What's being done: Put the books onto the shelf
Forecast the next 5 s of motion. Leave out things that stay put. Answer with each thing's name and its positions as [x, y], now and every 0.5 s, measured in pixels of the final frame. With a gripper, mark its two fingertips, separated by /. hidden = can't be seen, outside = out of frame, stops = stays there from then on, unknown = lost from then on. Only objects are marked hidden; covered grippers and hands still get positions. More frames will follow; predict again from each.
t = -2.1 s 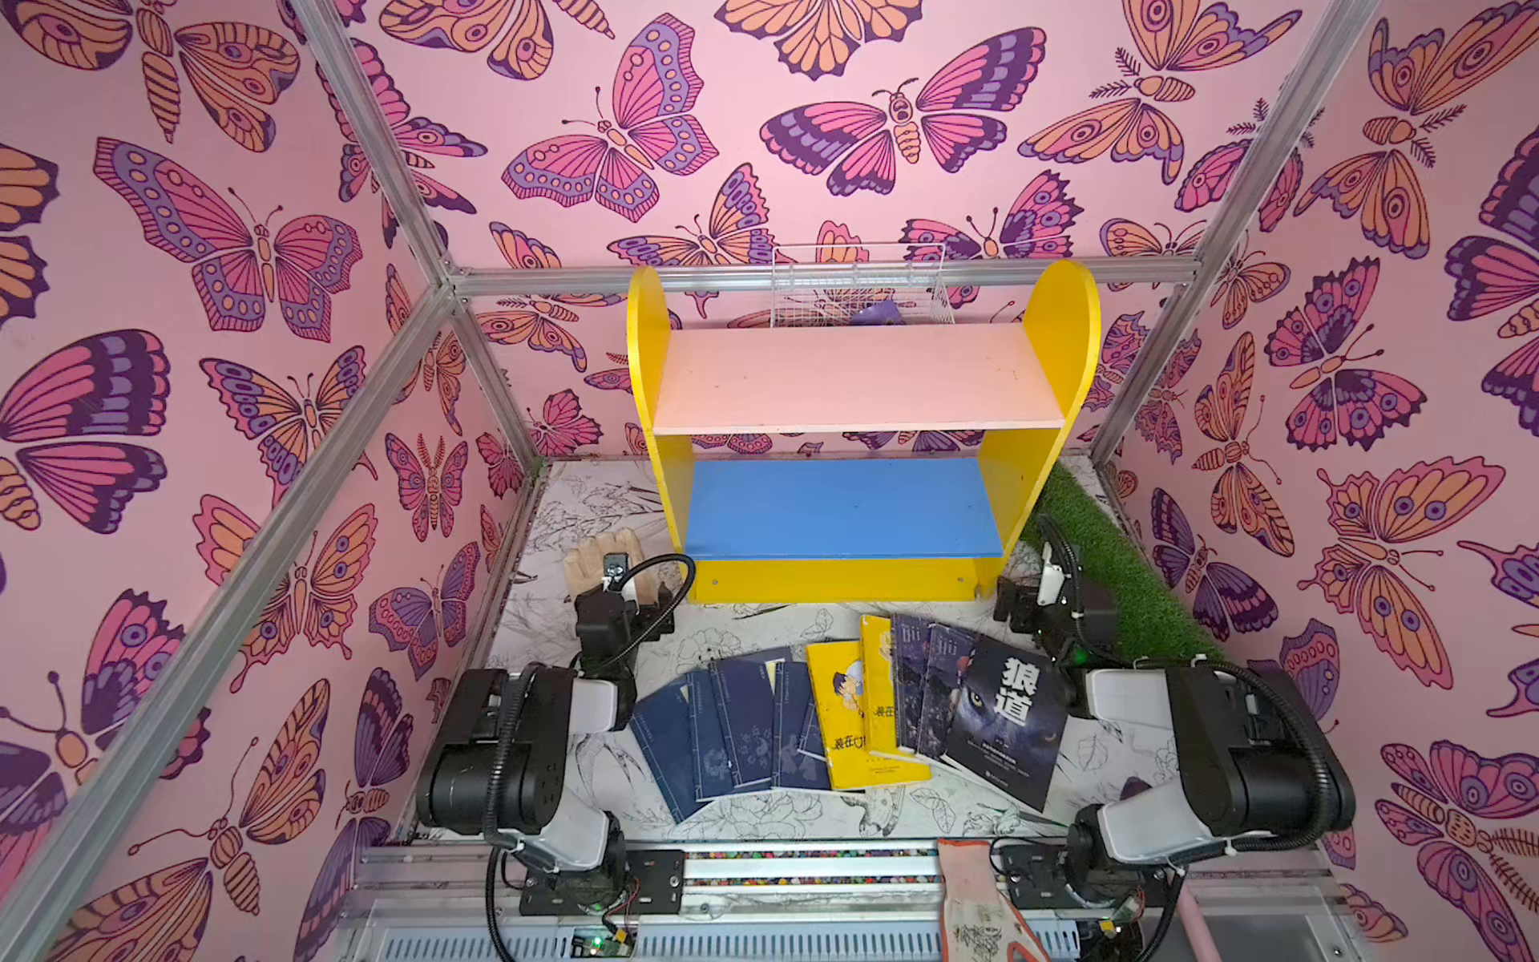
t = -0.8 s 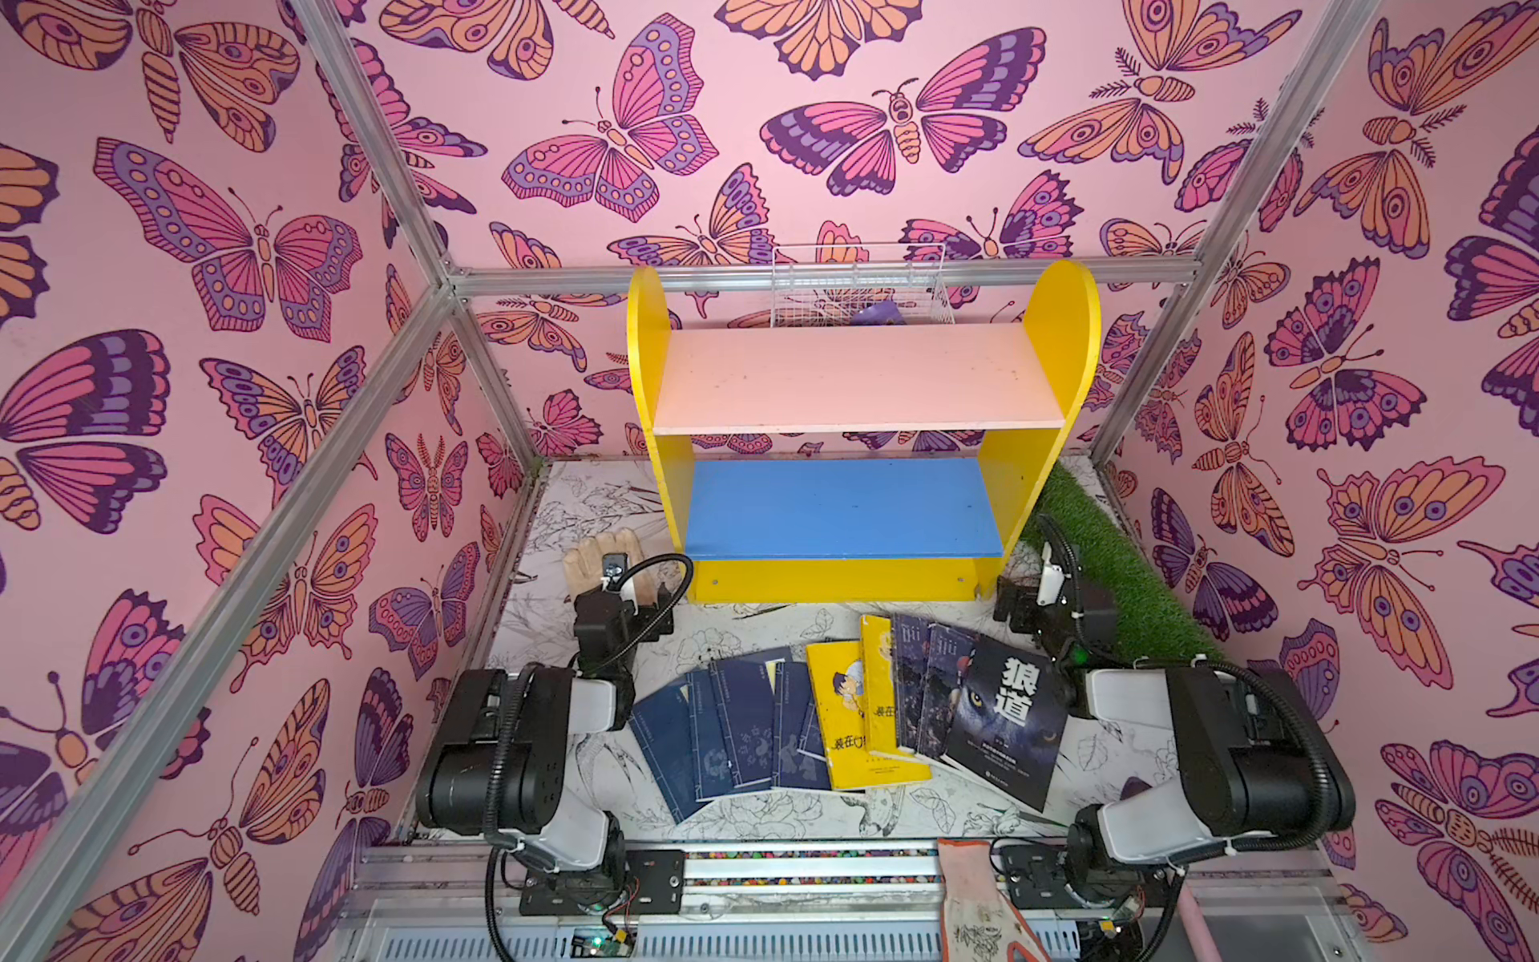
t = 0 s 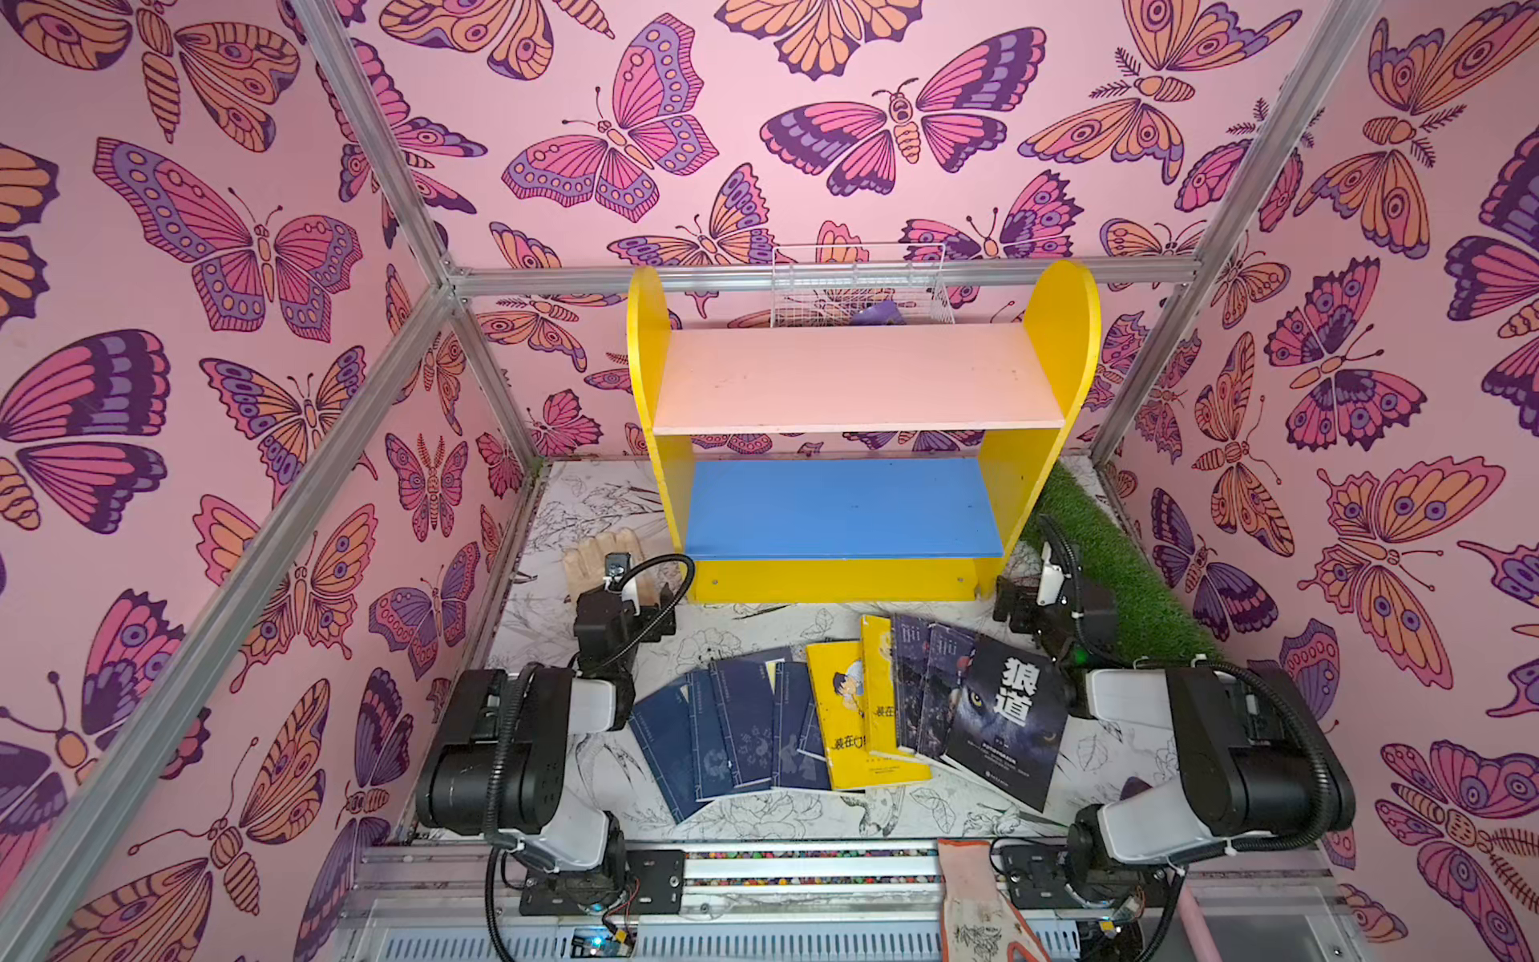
black wolf book: [1005, 719] [1010, 719] [1020, 721] [1004, 718] [950, 697] [913, 684] [902, 681] [871, 690] [871, 690] [891, 687] [887, 682]
dark purple portrait book: [967, 702] [967, 702] [967, 702] [965, 702] [948, 697] [917, 687] [906, 686] [875, 694] stops
robot's left gripper: [611, 587]/[668, 587] [591, 528]/[652, 519] [744, 612]/[803, 614] [889, 641]/[939, 676] [864, 658]/[911, 691] [842, 663]/[881, 680] [826, 658]/[867, 674] [803, 663]/[842, 673] [811, 670]/[831, 674] [835, 666]/[852, 670] [828, 659]/[853, 664]
robot's right gripper: [999, 579]/[1056, 583] [1007, 555]/[1065, 564] [1060, 615]/[1113, 660] [1015, 689]/[1062, 734] [934, 663]/[976, 683] [892, 653]/[930, 659] [888, 651]/[925, 652] [878, 664]/[903, 661] [879, 658]/[900, 657] [903, 647]/[925, 650] [912, 632]/[915, 632]

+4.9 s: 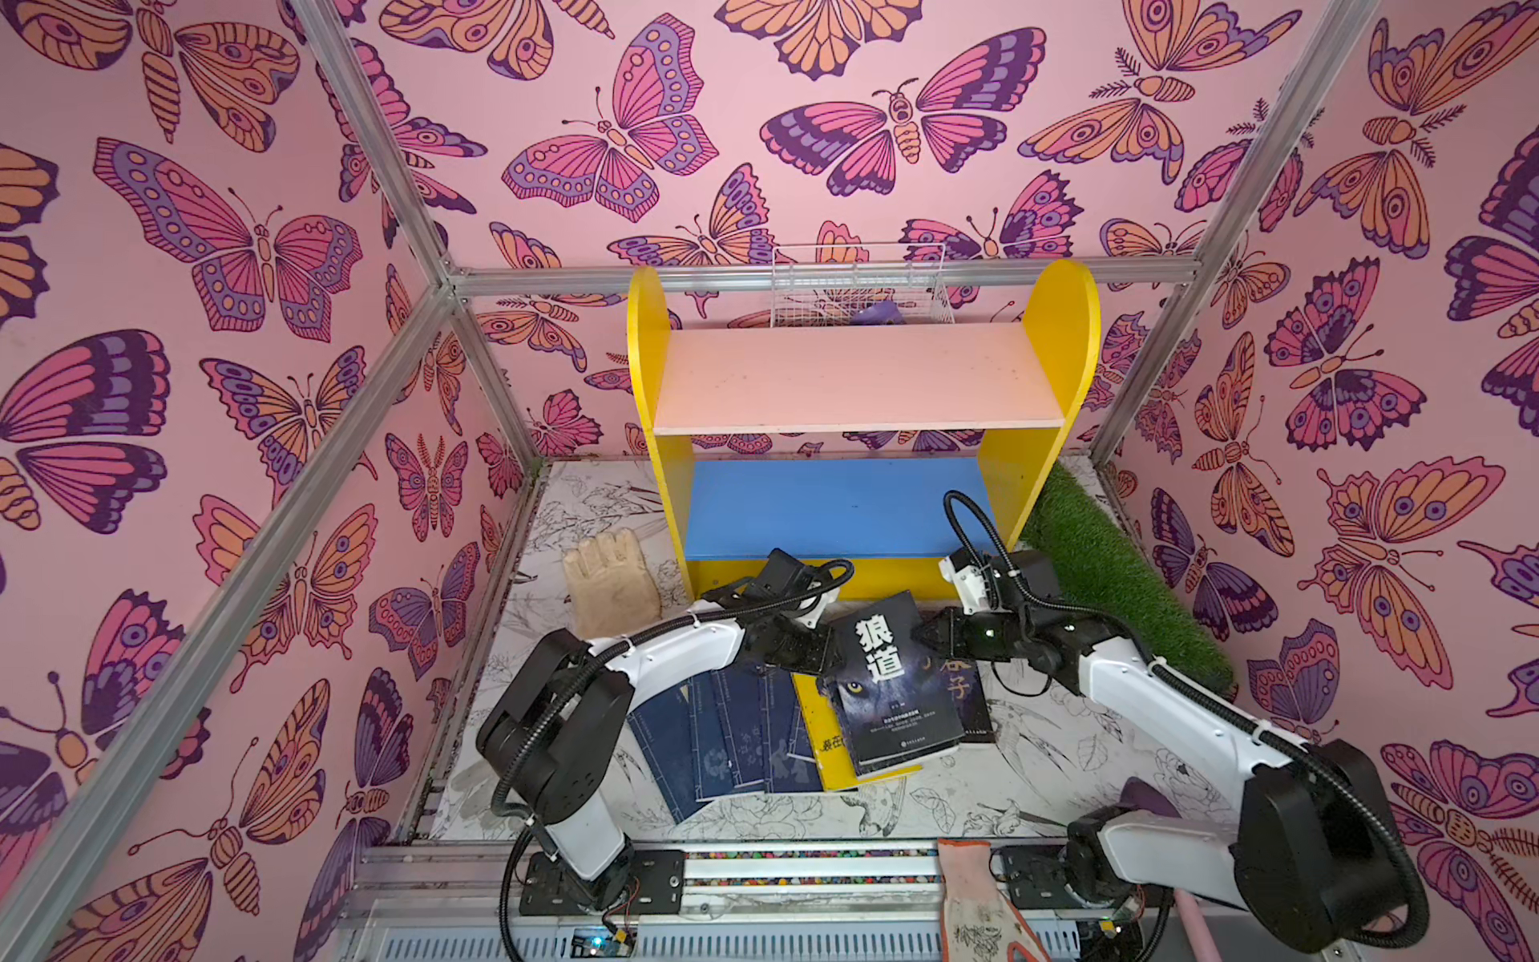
black wolf book: [887, 683] [887, 678] [887, 673] [882, 654] [878, 646] [864, 585] [828, 524] [812, 507] [802, 500] [800, 501] [762, 503]
robot's left gripper: [831, 663]/[848, 666] [810, 642]/[846, 645] [816, 632]/[850, 635] [833, 630]/[847, 631] [832, 630]/[837, 631] [825, 590]/[830, 591] [780, 539]/[783, 537] [787, 522]/[789, 520] [768, 529]/[771, 526] [703, 577]/[720, 559] [647, 644]/[664, 616]
robot's right gripper: [912, 635]/[914, 636] [908, 623]/[911, 624] [905, 623]/[909, 624] [904, 608]/[907, 609] [902, 604]/[905, 606] [922, 565]/[948, 572] [903, 581]/[916, 590] [873, 569]/[875, 577] [863, 540]/[863, 542] [849, 522]/[852, 524] [812, 522]/[815, 524]

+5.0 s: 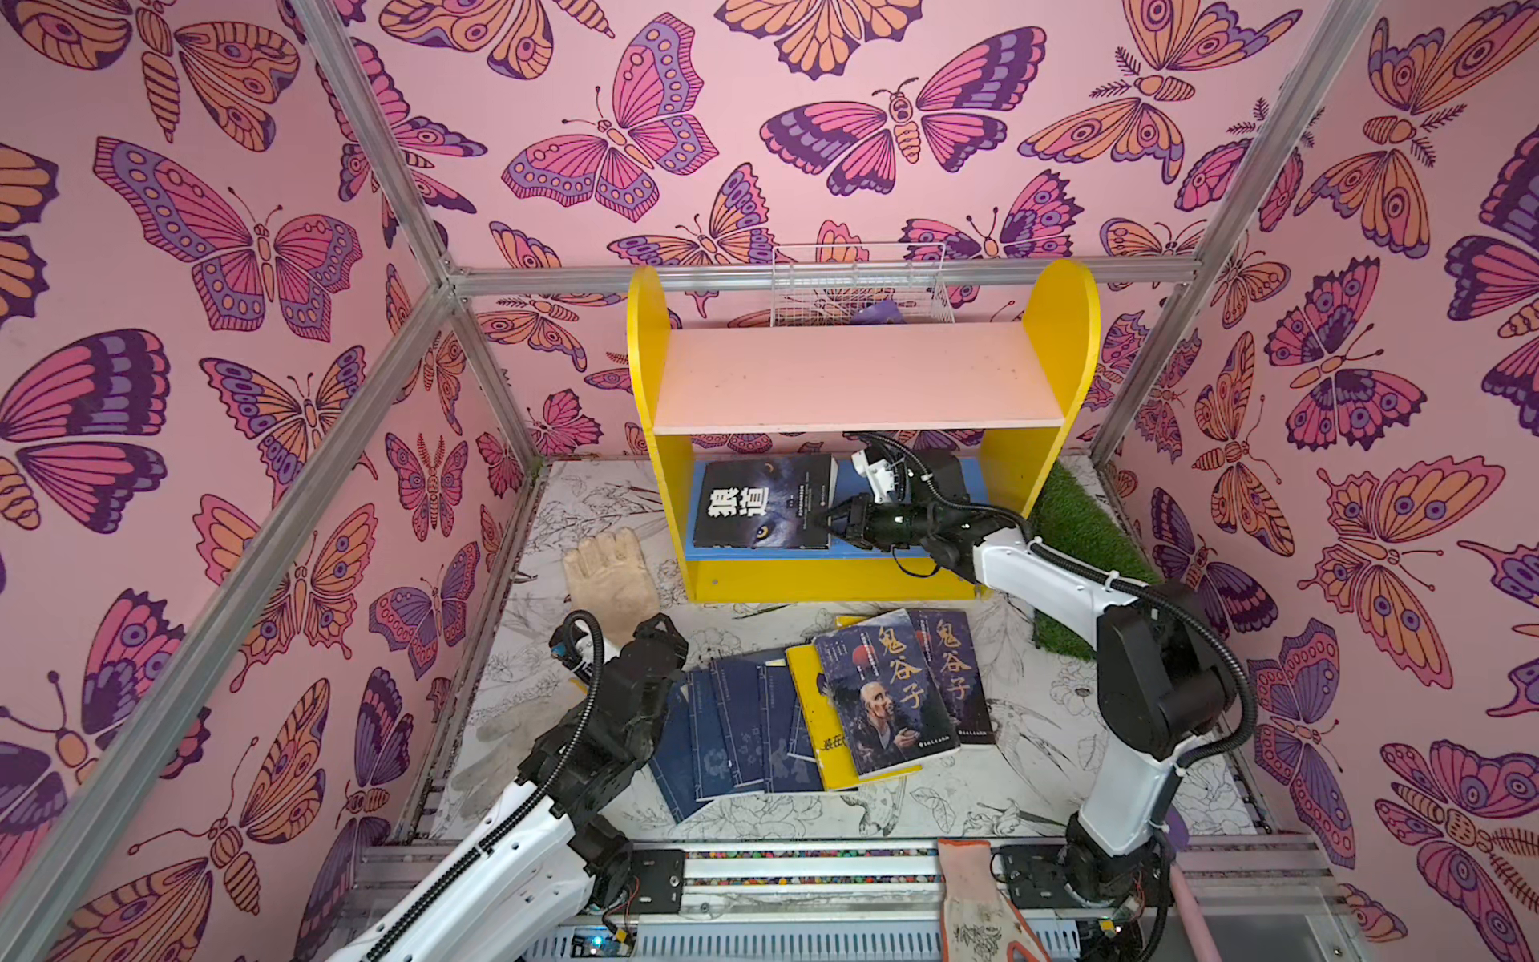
dark purple portrait book: [885, 693] [885, 693] [885, 693] [885, 693] [885, 693] [885, 693] [890, 692] [900, 691] [873, 658] [830, 591] [805, 517]
robot's left gripper: [647, 644]/[664, 616] [644, 653]/[661, 624] [651, 655]/[669, 627] [681, 646]/[705, 622] [795, 651]/[832, 656] [806, 671]/[847, 681] [832, 676]/[865, 687] [857, 667]/[877, 676] [866, 660]/[871, 662] [804, 588]/[808, 588] [778, 534]/[779, 532]
robot's right gripper: [812, 522]/[815, 524] [801, 521]/[805, 522] [799, 515]/[830, 525] [855, 551]/[892, 560] [898, 658]/[941, 657] [888, 677]/[924, 675] [885, 674]/[919, 671] [889, 673]/[922, 669] [888, 659]/[923, 655] [916, 604]/[950, 606] [875, 593]/[884, 595]

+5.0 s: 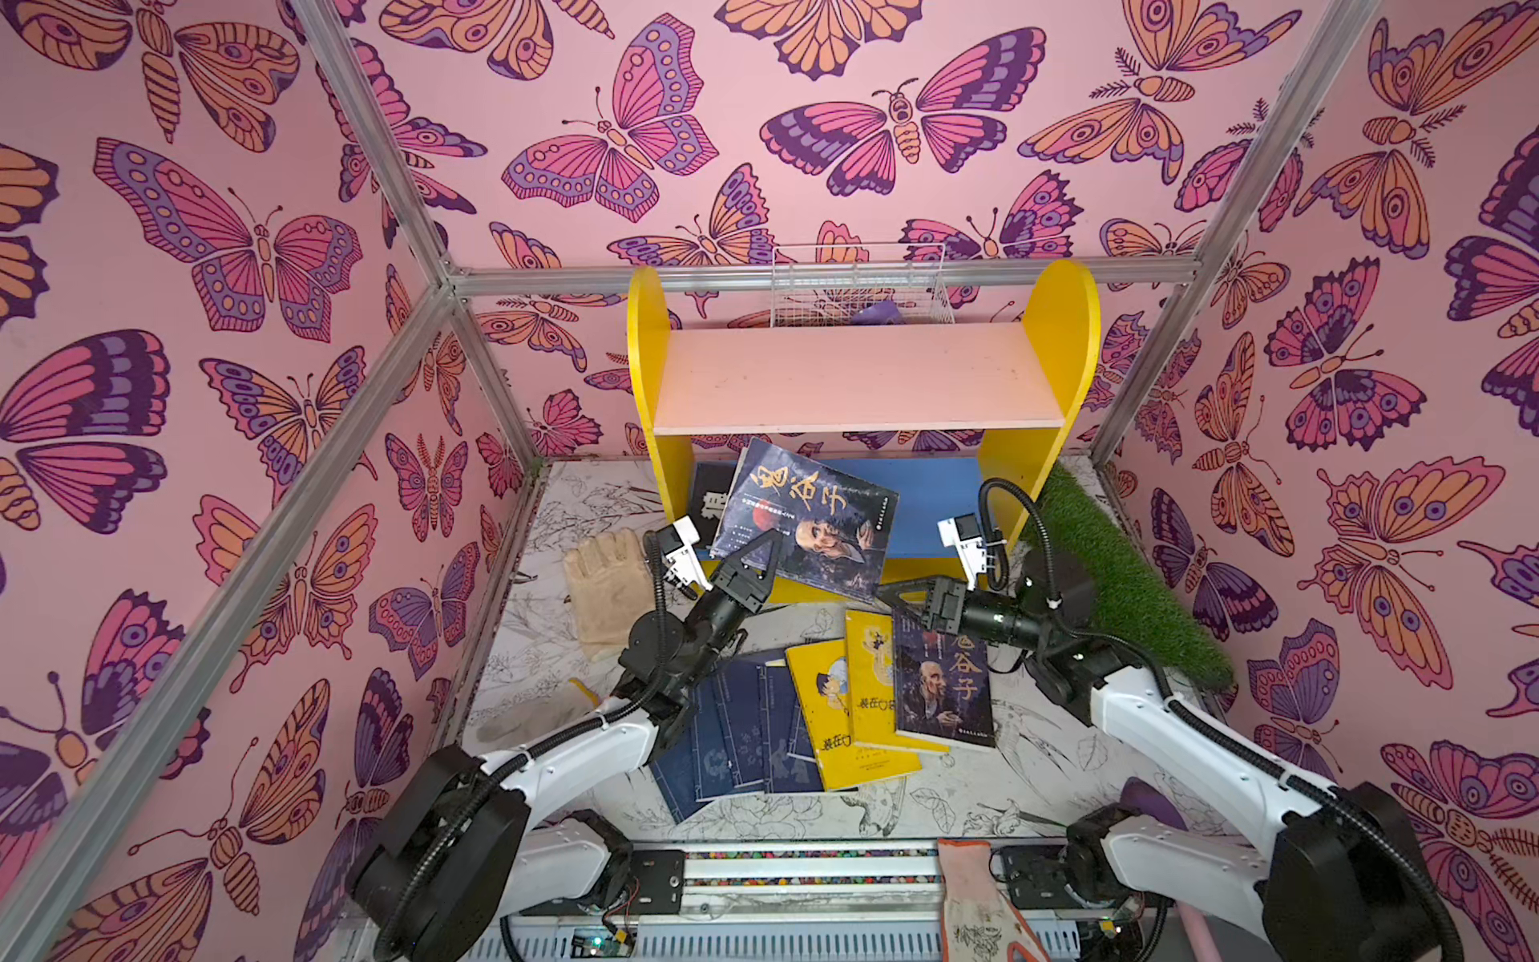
dark purple portrait book: [806, 517] [794, 515] [788, 509] [767, 497] [755, 493] stops
robot's left gripper: [778, 534]/[779, 532] [769, 535]/[770, 534] [724, 566]/[735, 553] [650, 608]/[676, 583] [644, 645]/[673, 613] [647, 647]/[676, 614] [651, 648]/[678, 615] [652, 649]/[680, 616] [655, 650]/[684, 617] [708, 633]/[747, 615] [833, 653]/[875, 672]
robot's right gripper: [877, 593]/[887, 596] [847, 570]/[850, 573] [833, 553]/[834, 554] [805, 527]/[808, 529] [793, 518]/[796, 519] [790, 529]/[809, 536] [813, 531]/[837, 536] [806, 518]/[822, 521] [800, 514]/[824, 516] [907, 556]/[943, 563] [972, 671]/[1002, 694]

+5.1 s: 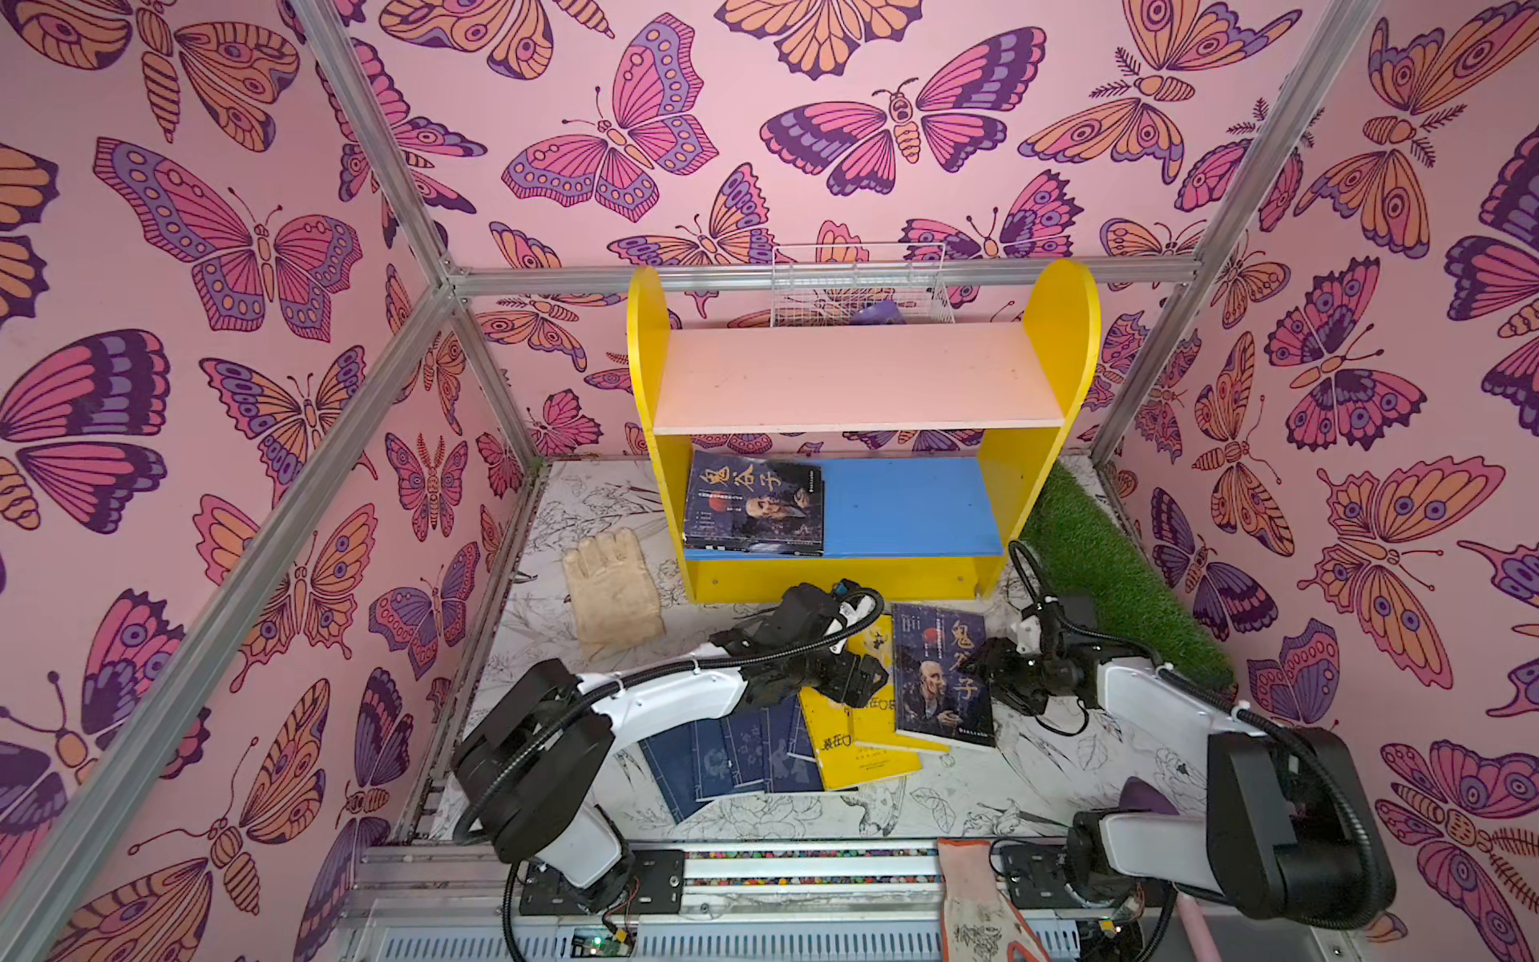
dark purple portrait book: [940, 678] [880, 652] [880, 649] [871, 622] [848, 582] [830, 545] [814, 511] [802, 496] [788, 498] stops
robot's left gripper: [846, 659]/[887, 680] [833, 668]/[873, 686] [837, 670]/[863, 680] [852, 671]/[856, 673] [819, 651]/[824, 654] [805, 570]/[808, 570] [805, 546]/[808, 546] [804, 536]/[806, 535] [794, 540]/[796, 540] [794, 556]/[805, 550] [723, 594]/[755, 574]
robot's right gripper: [960, 669]/[986, 690] [908, 650]/[931, 659] [897, 659]/[921, 665] [899, 666]/[926, 670] [927, 633]/[961, 638] [869, 609]/[882, 605] [832, 608]/[838, 602] [826, 556]/[829, 561] [829, 539]/[829, 544] [829, 525]/[829, 527] [825, 507]/[827, 509]

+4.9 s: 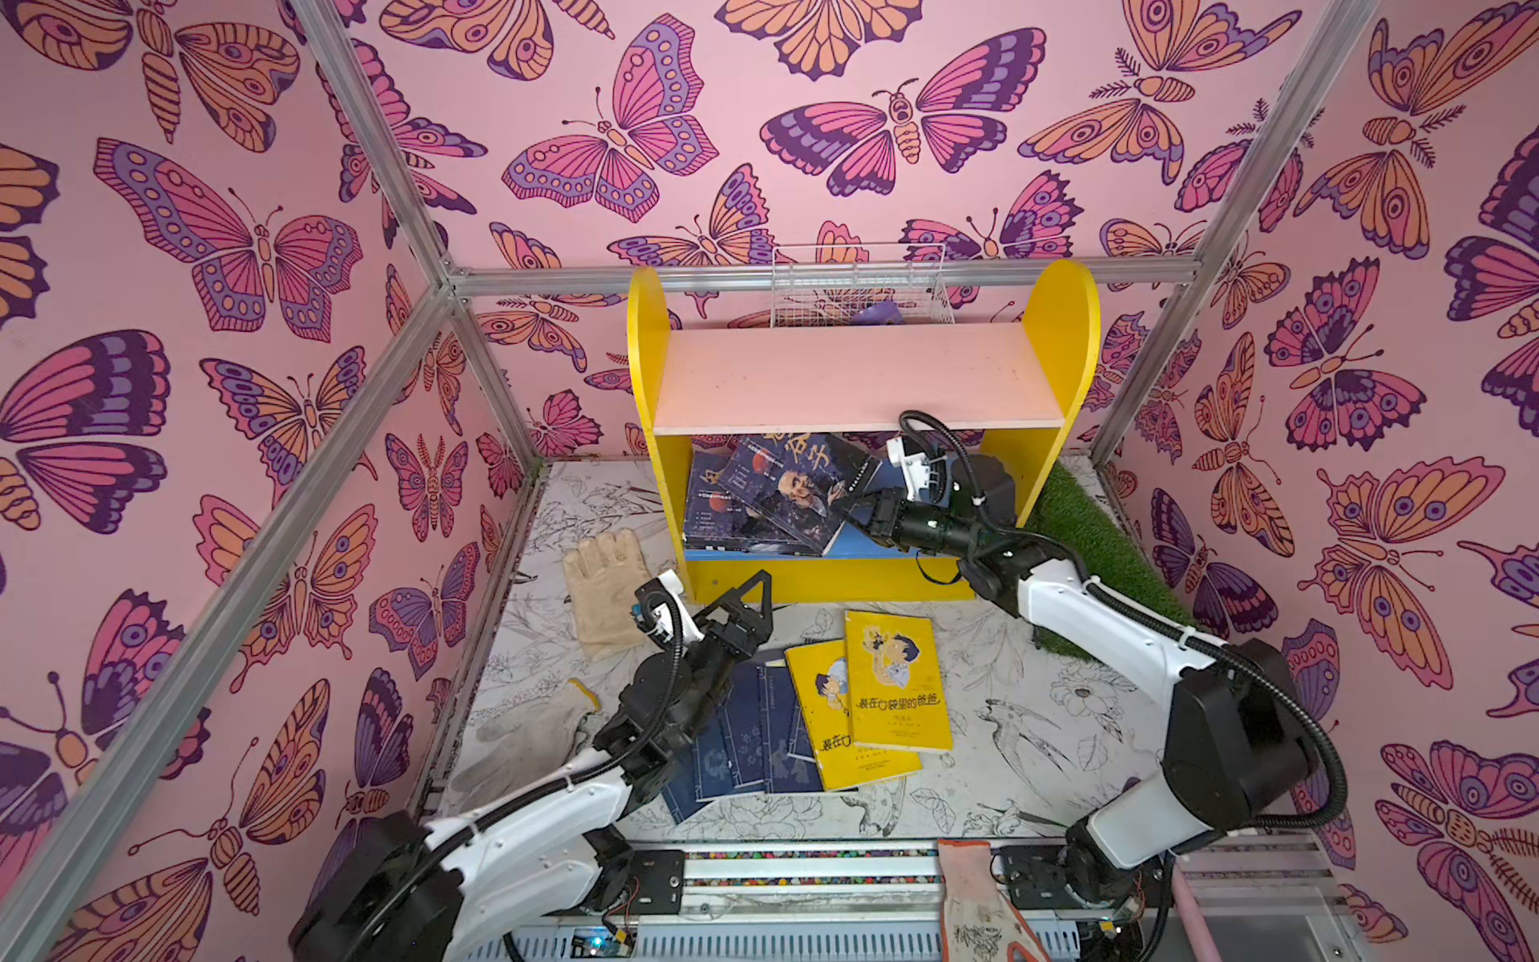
dark purple portrait book: [791, 488] [765, 491] [765, 488] [769, 491] [768, 492] [768, 493] [763, 493] stops
robot's left gripper: [737, 591]/[767, 573] [654, 643]/[693, 607] [656, 658]/[699, 621] [662, 658]/[705, 621] [663, 659]/[705, 621] [668, 657]/[709, 620] [669, 657]/[710, 620] [669, 656]/[710, 619] [694, 639]/[729, 606] stops
robot's right gripper: [831, 506]/[834, 508] [800, 508]/[803, 510] [803, 498]/[805, 500] [814, 508]/[815, 511] [802, 490]/[814, 501] [818, 503]/[842, 510] [819, 488]/[828, 493] [810, 485]/[816, 488] [820, 472]/[832, 478] [798, 432]/[806, 439] [794, 429]/[802, 433]

